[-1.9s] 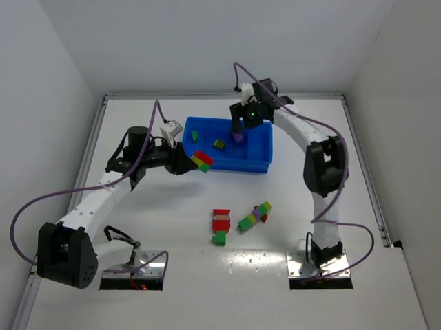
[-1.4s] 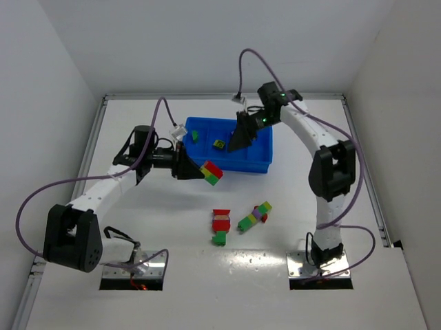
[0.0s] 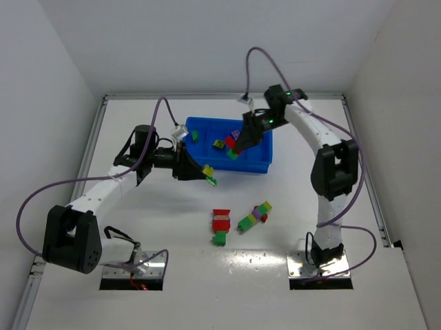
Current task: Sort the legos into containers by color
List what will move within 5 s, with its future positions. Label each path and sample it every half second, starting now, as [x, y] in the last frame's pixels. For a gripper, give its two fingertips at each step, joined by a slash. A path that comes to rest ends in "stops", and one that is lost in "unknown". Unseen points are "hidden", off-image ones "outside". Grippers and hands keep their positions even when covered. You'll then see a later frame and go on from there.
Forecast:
red rounded brick: [233, 145] [244, 156] [246, 181] [241, 191] [237, 190] [232, 190] stops
green square brick: [233, 154] [244, 164] [247, 189] [244, 198] [240, 196] [237, 195] stops
lime square brick: [207, 171] [205, 177] [205, 180] [205, 180] [204, 181] [205, 183] [209, 187] [212, 184] [215, 180] [218, 176] [218, 153]
flat green plate: [210, 180] [208, 186] [207, 189] [207, 190] [206, 190] [207, 192] [210, 197] [209, 197] [208, 197] [208, 197] [196, 180]
robot's left gripper: [205, 172]/[206, 176] [204, 174]/[205, 178] [202, 182]/[204, 187] [201, 181]/[203, 186] [201, 181]/[203, 186] [201, 181]/[203, 186] [206, 188]/[207, 192] [208, 190]/[208, 194] [209, 192]/[209, 196] [208, 191]/[208, 196] [194, 177]/[197, 183]
robot's right gripper: [233, 151]/[233, 150] [251, 140]/[251, 139] [247, 193]/[247, 192] [240, 196]/[242, 194] [239, 192]/[243, 187] [236, 195]/[240, 186] [219, 193]/[218, 183] [217, 197]/[216, 188] [214, 191]/[214, 187] [216, 186]/[216, 183] [224, 153]/[226, 149]

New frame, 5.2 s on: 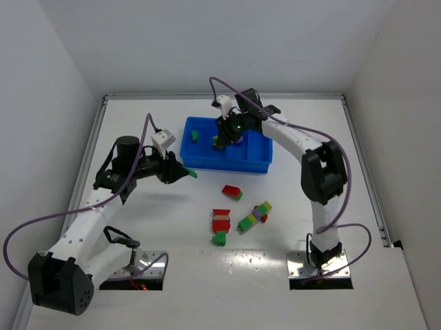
red rounded brick: [232, 190] [232, 190] [232, 190] [232, 190] [232, 190] [232, 190] [232, 190] [226, 188] [203, 154] [201, 147] [200, 147]
green square brick: [237, 195] [237, 195] [237, 195] [237, 195] [237, 195] [237, 195] [238, 193] [232, 193] [206, 163] [204, 156] [203, 156]
flat green plate: [190, 172] [183, 145] hidden [197, 144] [198, 145] [198, 145] [198, 145] [198, 145] [198, 145] hidden hidden
robot's left gripper: [184, 167]/[189, 171] [174, 140]/[181, 143] [184, 131]/[191, 133] [185, 131]/[197, 134] [178, 120]/[192, 127] [170, 136]/[184, 144] [168, 140]/[182, 148] [174, 155]/[186, 163] [195, 160]/[199, 168] [197, 150]/[200, 158] [200, 148]/[203, 155]
robot's right gripper: [219, 143]/[222, 140] [214, 141]/[223, 135] [218, 136]/[229, 129] [238, 165]/[245, 155] [244, 198]/[249, 187] [232, 197]/[239, 185] [229, 193]/[235, 184] [226, 191]/[229, 186] [202, 157]/[203, 156] [198, 146]/[198, 145] [196, 148]/[196, 147]

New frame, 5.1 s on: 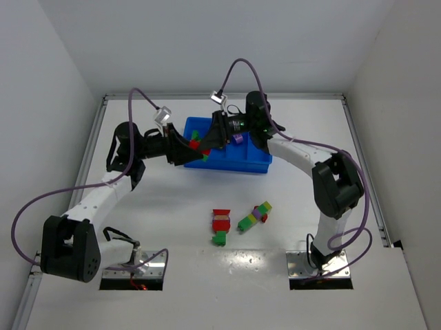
red rounded brick: [200, 147] [217, 144] [234, 141] [252, 138] [257, 139] [259, 138] [260, 137] [256, 146] stops
green square brick: [203, 157] hidden hidden hidden hidden [197, 143] stops
robot's left gripper: [202, 149]/[204, 155] [204, 154]/[206, 158] [195, 150]/[199, 154] [193, 131]/[201, 134] [194, 136]/[203, 138] [193, 126]/[206, 130] [179, 113]/[201, 122] [194, 154]/[203, 175] [208, 195]/[200, 219] [224, 203]/[206, 220] [228, 214]/[206, 224]
robot's right gripper: [197, 148]/[196, 147] [201, 139]/[201, 138] [226, 124]/[228, 123] [249, 138]/[255, 136] [256, 141]/[262, 139] [256, 138]/[262, 136] [255, 136]/[264, 133] [255, 135]/[268, 131] [271, 140]/[284, 134] [277, 146]/[290, 141] [280, 145]/[293, 141]

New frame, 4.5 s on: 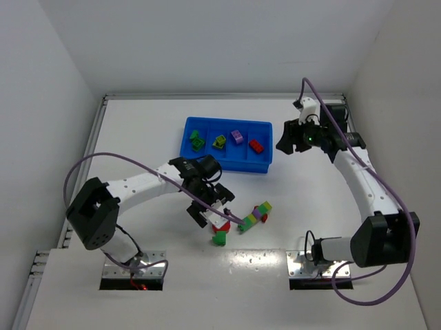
red, tan and purple lego stack: [221, 223] [221, 223] hidden hidden [218, 219] [214, 197] [210, 175] [212, 176] [212, 176] [200, 174] [193, 175]
long green brick: [221, 238] [221, 238] [222, 238] [226, 238] [230, 227] [227, 198] [223, 170] [224, 171] [225, 171] [222, 153] [221, 139]
small green brick: [220, 235] [220, 235] hidden [225, 234] [227, 224] [223, 196] [219, 168] [220, 169] [220, 169] [215, 150] [214, 135]
robot's left gripper: [225, 203]/[207, 220] [228, 214]/[206, 225] [231, 221]/[209, 229] [235, 219]/[218, 227] [223, 212]/[215, 228] [208, 173]/[216, 189] [202, 169]/[213, 183] [204, 170]/[215, 184] [204, 171]/[215, 185] [196, 167]/[208, 180] [176, 165]/[190, 177]
robot's right gripper: [277, 146]/[290, 141] [280, 145]/[293, 141] [281, 146]/[293, 142] [282, 147]/[294, 144] [270, 153]/[279, 150] [245, 168]/[249, 168] [236, 168]/[238, 170] [228, 169]/[231, 171] [224, 171]/[225, 172] [224, 160]/[225, 160] [211, 143]/[212, 144]

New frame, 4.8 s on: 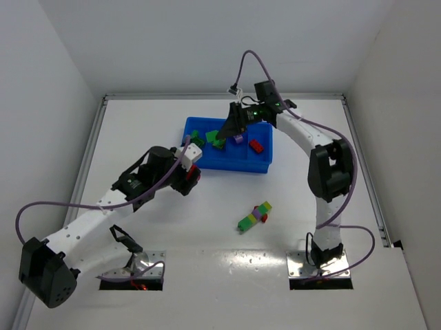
red sloped brick: hidden hidden [187, 202] [179, 202] [169, 201] stops
red, tan and purple lego stack: [192, 173] [195, 181] [197, 190] [201, 191] [205, 190] stops
long green brick: [219, 140] [226, 137] [234, 135] [236, 136] [235, 139] [223, 150] [217, 157] [217, 156] [223, 143] [223, 133] [221, 125]
small green brick: [212, 136] [220, 134] [227, 132] [230, 133] [229, 138] [217, 149] [212, 156] [206, 160] [197, 163] [191, 154] [193, 138]
robot's left gripper: [183, 168]/[197, 181] [180, 173]/[193, 184] [191, 191]/[202, 203] [193, 184]/[207, 197] [194, 153]/[209, 168] [201, 156]/[207, 167] [206, 154]/[208, 163] [207, 156]/[208, 161] [196, 162]/[198, 165] [184, 138]/[189, 141] [188, 137]/[195, 140]
robot's right gripper: [216, 137]/[217, 138] [209, 146]/[210, 146] [232, 135]/[233, 135] [236, 135]/[238, 136] [235, 138]/[237, 138] [223, 149]/[223, 149] [218, 155]/[218, 155] [213, 160]/[213, 160] [222, 145]/[223, 145] [222, 133]/[225, 132] [221, 124]/[224, 123]

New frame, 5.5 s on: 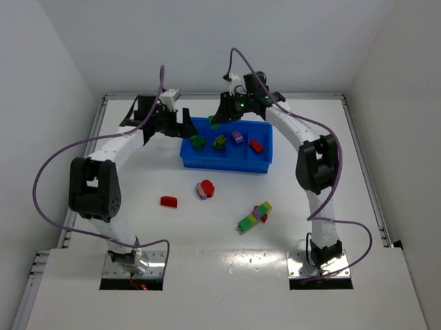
red sloped brick: [169, 201] [169, 201] [169, 201] [169, 201] [169, 201] [169, 201] hidden [187, 170] [211, 154] [237, 135] [257, 131]
long green brick: [214, 122] [195, 138] [195, 145] [195, 150] [195, 150] [195, 150] [195, 150] [195, 150] hidden [195, 150] [195, 150]
robot's left gripper: [180, 129]/[197, 132] [137, 114]/[151, 116] [131, 156]/[146, 172] [155, 186]/[159, 205] [171, 185]/[171, 203] [169, 198]/[169, 206] [168, 193]/[169, 199] [173, 167]/[176, 173] [209, 164]/[211, 170] [238, 136]/[240, 138] [255, 135]/[258, 137]
robot's right gripper: [213, 121]/[217, 120] [196, 136]/[200, 134] [194, 143]/[203, 137] [227, 122]/[238, 114] [246, 136]/[257, 129] [249, 135]/[260, 128] [250, 137]/[261, 131] [249, 141]/[260, 135] [251, 146]/[262, 141] [287, 127]/[300, 126] [295, 125]/[308, 127]

